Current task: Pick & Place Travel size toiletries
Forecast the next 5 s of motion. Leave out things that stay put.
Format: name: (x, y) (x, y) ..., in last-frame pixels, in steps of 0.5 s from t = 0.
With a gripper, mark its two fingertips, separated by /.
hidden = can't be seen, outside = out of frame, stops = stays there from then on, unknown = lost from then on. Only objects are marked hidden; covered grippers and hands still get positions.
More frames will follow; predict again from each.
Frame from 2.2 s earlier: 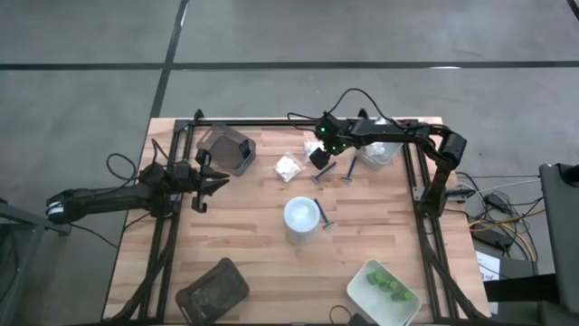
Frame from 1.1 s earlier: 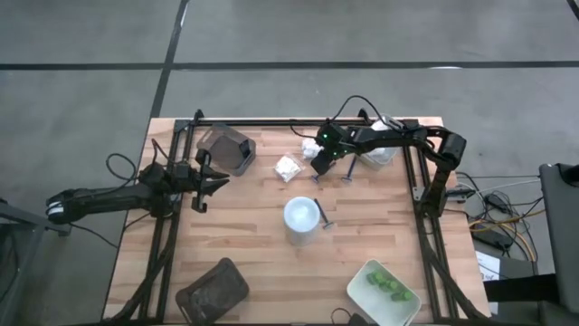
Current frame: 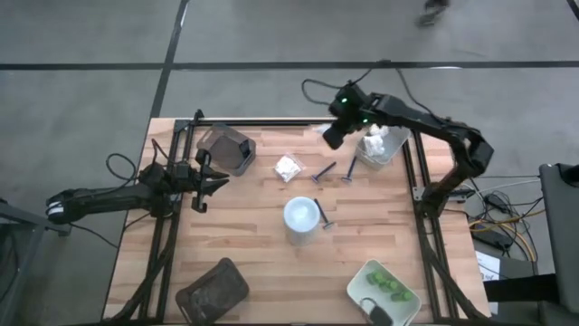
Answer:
small clear packet of white cotton: (329, 129) (359, 111) (376, 116) (383, 122) (384, 128) (384, 129) (383, 131) (381, 134) (378, 139) (376, 142) (375, 146)
robot's right gripper: (329, 131)/(329, 131) (362, 112)/(362, 112) (382, 121)/(382, 121) (386, 122)/(386, 122) (388, 136)/(388, 136) (385, 138)/(389, 137) (377, 143)/(387, 142) (382, 146)/(390, 145) (375, 159)/(378, 159) (374, 146)/(376, 145) (365, 142)/(373, 141)

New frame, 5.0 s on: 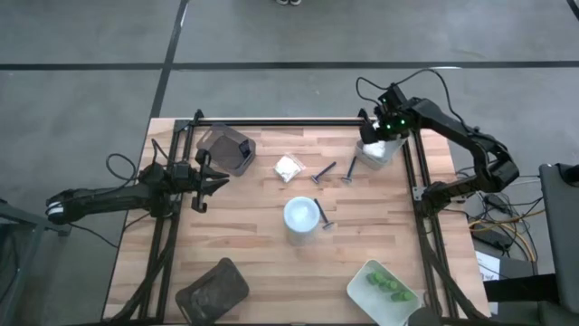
small clear packet of white cotton: (289, 168) (289, 168) (289, 168) (289, 168) (288, 168) (288, 166) (287, 163) (287, 160) (286, 152) (289, 144) (304, 132)
robot's right gripper: (365, 142)/(373, 141) (351, 128)/(357, 126) (328, 140)/(332, 137) (302, 160)/(306, 156) (296, 169)/(302, 162) (288, 175)/(295, 166) (291, 171)/(294, 167) (292, 164)/(292, 164) (292, 153)/(292, 153) (295, 146)/(295, 146) (309, 134)/(309, 134)

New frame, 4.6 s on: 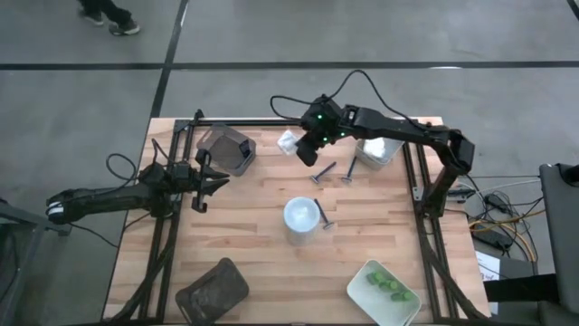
small clear packet of white cotton: (289, 142) (308, 129) (334, 125) (357, 121) (371, 121) (381, 121) (384, 124) (387, 129) (387, 131) (389, 139) (389, 141)
robot's right gripper: (297, 145)/(297, 144) (315, 132)/(315, 132) (345, 123)/(345, 123) (361, 129)/(361, 129) (376, 127)/(376, 127) (384, 126)/(384, 126) (383, 125)/(383, 125) (395, 142)/(395, 142) (395, 137)/(396, 137) (390, 135)/(397, 139) (384, 134)/(394, 136)

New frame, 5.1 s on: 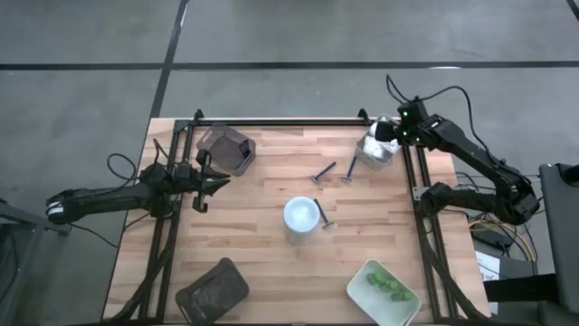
robot's right gripper: (382, 135)/(392, 137) (365, 148)/(374, 147) (354, 160)/(360, 157) (349, 163)/(354, 159) (348, 178)/(352, 173) (348, 184)/(351, 179) (338, 202)/(343, 195) (325, 205)/(331, 198) (324, 197)/(328, 191) (332, 204)/(334, 199) (342, 252)/(342, 251)

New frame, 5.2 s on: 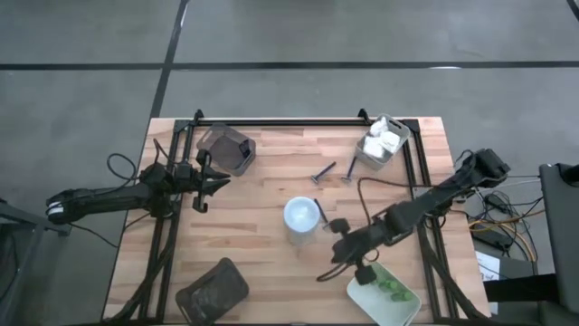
white-lidded canister with yellow label: (301, 221) (301, 221) (301, 221) (301, 221) (298, 209) (295, 191) (296, 174) (300, 156) (303, 139) (308, 130) (309, 128)
robot's right gripper: (333, 262)/(333, 262) (322, 286)/(322, 286) (317, 305)/(317, 305) (298, 292)/(298, 292) (297, 274)/(297, 274) (291, 254)/(291, 254) (283, 233)/(283, 233) (282, 209)/(282, 209) (283, 184)/(283, 184) (287, 165)/(287, 165) (317, 163)/(317, 163)

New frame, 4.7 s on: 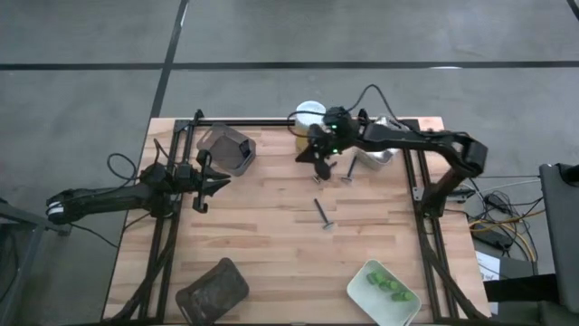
robot's left gripper: (233, 178)/(233, 182) (233, 178)/(233, 182) (233, 178)/(233, 182) (233, 178)/(233, 182) (233, 178)/(233, 182) (233, 178)/(233, 182) (233, 178)/(233, 181) (229, 171)/(228, 174) (221, 162)/(219, 164) (240, 163)/(240, 165) (266, 150)/(267, 153)
robot's right gripper: (295, 161)/(295, 161) (333, 163)/(333, 163) (355, 169)/(355, 169) (362, 175)/(362, 175) (365, 191)/(365, 191) (365, 204)/(365, 204) (365, 208)/(365, 208) (365, 209)/(365, 209) (363, 198)/(363, 198) (362, 190)/(362, 190) (362, 191)/(362, 191)

